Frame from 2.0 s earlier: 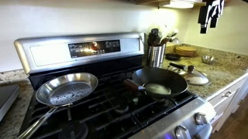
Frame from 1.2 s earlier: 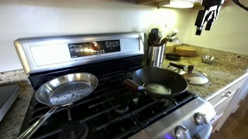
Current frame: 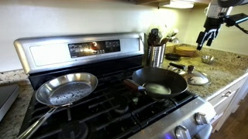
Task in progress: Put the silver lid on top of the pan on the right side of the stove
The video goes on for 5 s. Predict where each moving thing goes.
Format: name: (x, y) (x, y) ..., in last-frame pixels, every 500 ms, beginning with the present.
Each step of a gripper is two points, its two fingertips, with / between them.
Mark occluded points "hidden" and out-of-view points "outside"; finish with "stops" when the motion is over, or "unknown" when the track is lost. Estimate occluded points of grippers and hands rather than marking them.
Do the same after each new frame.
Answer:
silver lid with brown knob: (191, 76) (191, 76) (191, 76) (191, 76) (191, 76) (191, 76) (191, 76) (191, 74) (191, 70) (191, 66) (192, 60)
gripper: (208, 46)/(199, 50) (203, 54)/(194, 58) (198, 60)/(190, 65) (197, 61)/(189, 65) (195, 63)/(187, 66) (194, 64)/(186, 66) (193, 67)/(186, 70) (192, 69)/(187, 71) (192, 69)/(188, 70) (193, 61)/(189, 63) (193, 52)/(190, 54)

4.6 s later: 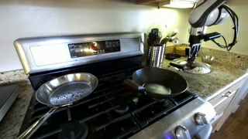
silver lid with brown knob: (191, 66) (192, 59) (193, 53) (189, 51) (179, 57) (171, 63) (167, 74) (164, 78) (162, 80) stops
gripper: (193, 59)/(189, 61) (194, 51)/(190, 53) (196, 45)/(193, 46) (189, 42)/(187, 44) (179, 47)/(178, 50) (169, 52)/(169, 55) (162, 64)/(163, 67) (157, 69)/(159, 73) (152, 68)/(154, 71) (151, 64)/(153, 68) (161, 51)/(165, 57)

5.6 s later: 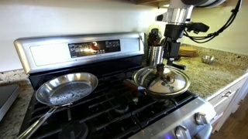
silver lid with brown knob: (162, 80) (162, 80) (162, 80) (160, 80) (158, 79) (153, 79) stops
black wok with wooden handles: (159, 83) (159, 83) (159, 83) (158, 83) (156, 82) (152, 82) stops
gripper: (164, 58)/(169, 64) (162, 64)/(167, 71) (162, 67)/(165, 72) (161, 68)/(163, 71) (159, 67)/(160, 71) (154, 67)/(155, 70) (152, 67)/(153, 70) (153, 66)/(154, 71) (153, 66)/(154, 71) (153, 64)/(155, 71) (150, 64)/(152, 71)

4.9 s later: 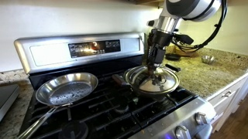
gripper: (151, 63)/(153, 70) (148, 67)/(149, 73) (146, 68)/(147, 71) (144, 66)/(145, 70) (146, 62)/(149, 70) (150, 64)/(154, 72) (152, 64)/(154, 71) (153, 66)/(154, 70) (153, 66)/(154, 70) (150, 61)/(151, 65) (148, 61)/(149, 65)

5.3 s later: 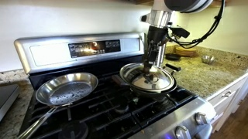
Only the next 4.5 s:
silver lid with brown knob: (147, 77) (146, 78) (146, 77) (147, 77) (149, 78) (152, 78) (152, 78) (152, 78) (152, 80) (152, 80)
gripper: (148, 64)/(149, 67) (149, 65)/(149, 69) (148, 64)/(149, 68) (149, 64)/(149, 67) (151, 64)/(151, 68) (154, 65)/(154, 69) (154, 65)/(154, 69) (153, 65)/(154, 69) (153, 66)/(154, 70) (153, 61)/(154, 69)

